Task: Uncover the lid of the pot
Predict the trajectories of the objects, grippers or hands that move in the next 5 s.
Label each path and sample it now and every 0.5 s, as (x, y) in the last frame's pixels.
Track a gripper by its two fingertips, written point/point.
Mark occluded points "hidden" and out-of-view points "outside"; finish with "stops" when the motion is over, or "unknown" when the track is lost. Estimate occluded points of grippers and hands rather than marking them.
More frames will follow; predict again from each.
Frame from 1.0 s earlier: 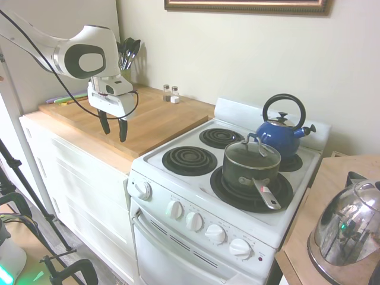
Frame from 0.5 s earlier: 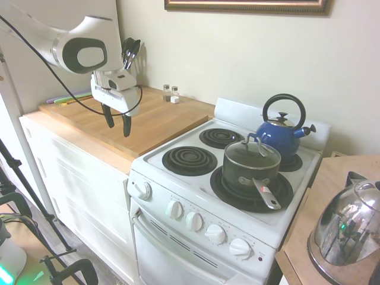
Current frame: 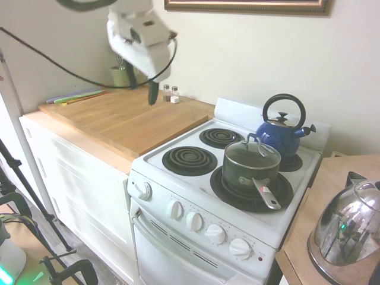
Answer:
glass pot lid: (252, 153) (252, 153) (252, 153) (252, 153) (253, 152) (255, 152) (251, 147) (226, 123) (200, 98) (142, 120) (151, 125)
dark saucepan with metal handle: (252, 170) (252, 170) (252, 170) (252, 170) (252, 169) (255, 169) (260, 170) stops
robot gripper: (134, 90)/(151, 105) (184, 82)/(196, 104) (243, 108)/(246, 129) (251, 120)/(251, 138) (250, 129)/(250, 142) (251, 136)/(252, 142) (247, 132)/(247, 135) (222, 108)/(222, 111) (197, 83)/(197, 86) (142, 107)/(143, 109) (148, 114)/(149, 116)

